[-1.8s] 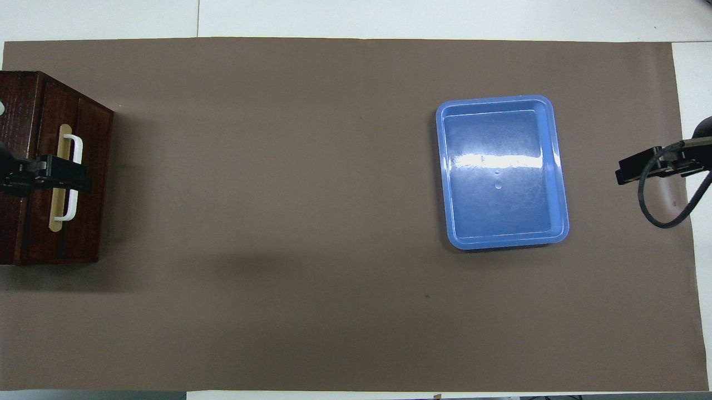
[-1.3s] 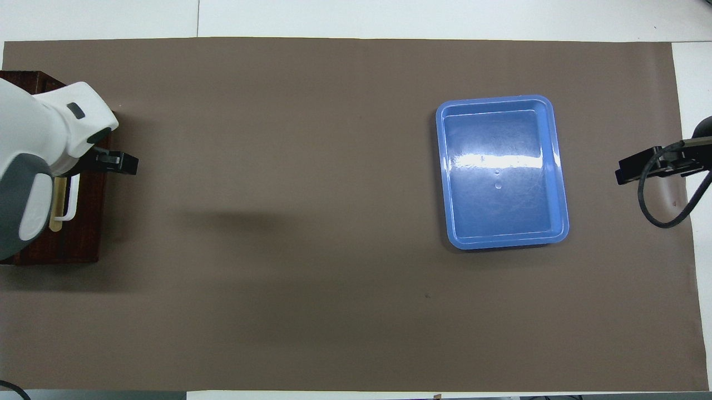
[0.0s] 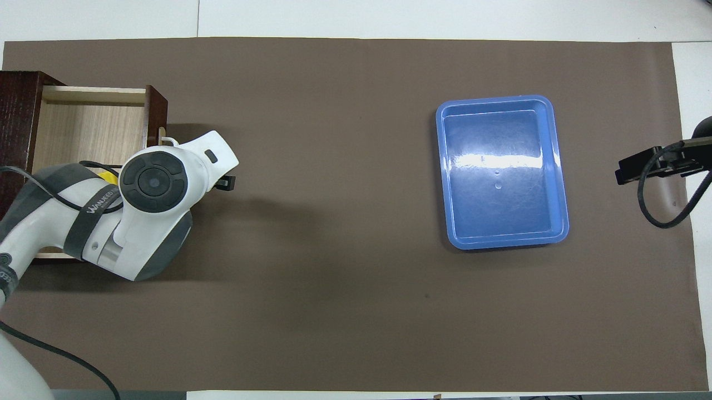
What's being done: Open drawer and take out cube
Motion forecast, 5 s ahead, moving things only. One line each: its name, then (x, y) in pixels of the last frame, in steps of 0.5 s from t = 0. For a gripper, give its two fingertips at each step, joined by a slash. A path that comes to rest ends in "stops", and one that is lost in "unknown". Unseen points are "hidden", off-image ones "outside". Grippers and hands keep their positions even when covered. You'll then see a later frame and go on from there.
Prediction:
yellow cube: (126, 186) (126, 186) (126, 186) (126, 186) (126, 186) (126, 186) (126, 186) (121, 183) (142, 174) (213, 173) (290, 183)
robot's left gripper: (217, 177)/(172, 170) (226, 172)/(179, 170) (123, 131)/(78, 157) (123, 146)/(110, 190) (122, 158)/(112, 203) (117, 155)/(108, 201) (117, 160)/(108, 205) (123, 172)/(120, 207) (97, 151)/(94, 181) (235, 166)/(238, 195) (301, 179)/(309, 204)
robot's right gripper: (681, 169)/(622, 177) (681, 169)/(622, 177) (681, 169)/(621, 177) (682, 175)/(622, 183) (676, 181)/(616, 188) (583, 216)/(537, 192) (478, 214)/(453, 172) (422, 222)/(406, 177) (410, 221)/(397, 177) (384, 221)/(372, 176) (354, 221)/(345, 177)

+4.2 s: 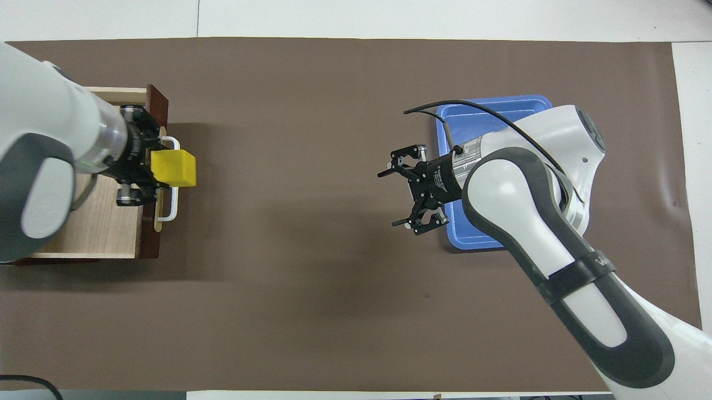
wooden drawer with white handle: (98, 173) (98, 173) (98, 173) (98, 173) (98, 173) (98, 173) (98, 173) (98, 173) (98, 173) (96, 173) (70, 173)
yellow cube: (174, 168) (250, 178) (312, 186) (316, 189) (317, 190) (318, 190) (319, 193) (319, 195) (317, 196) (371, 163) (453, 143)
robot's left gripper: (162, 152)/(161, 183) (282, 169)/(288, 195) (302, 179)/(309, 204) (302, 179)/(310, 204) (304, 179)/(311, 205) (304, 180)/(311, 205) (304, 180)/(311, 206) (305, 185)/(312, 210) (265, 159)/(273, 203) (170, 137)/(167, 181) (143, 134)/(134, 178)
robot's right gripper: (395, 221)/(381, 177) (366, 216)/(358, 170) (350, 221)/(341, 177) (344, 211)/(334, 169) (333, 213)/(323, 171) (327, 222)/(315, 180) (327, 221)/(315, 180) (323, 209)/(317, 184) (322, 212)/(315, 188) (382, 169)/(379, 144) (478, 148)/(478, 124)

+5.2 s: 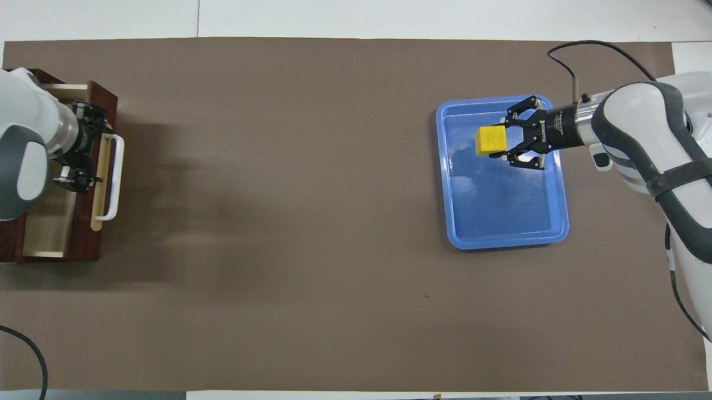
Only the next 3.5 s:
wooden drawer with white handle: (53, 173) (34, 174) stops
yellow cube: (491, 140) (488, 143) (479, 148) stops
robot's left gripper: (106, 133)/(97, 177) (64, 135)/(54, 179) (111, 122)/(91, 166) (95, 166)/(40, 191) (105, 186)/(47, 196) (99, 189)/(40, 195) (95, 191)/(35, 194) (89, 190)/(29, 194)
robot's right gripper: (490, 154)/(489, 131) (488, 156)/(488, 134) (474, 160)/(474, 137) (476, 171)/(474, 133) (474, 162)/(470, 122) (494, 152)/(482, 106) (581, 169)/(535, 140) (675, 162)/(611, 168)

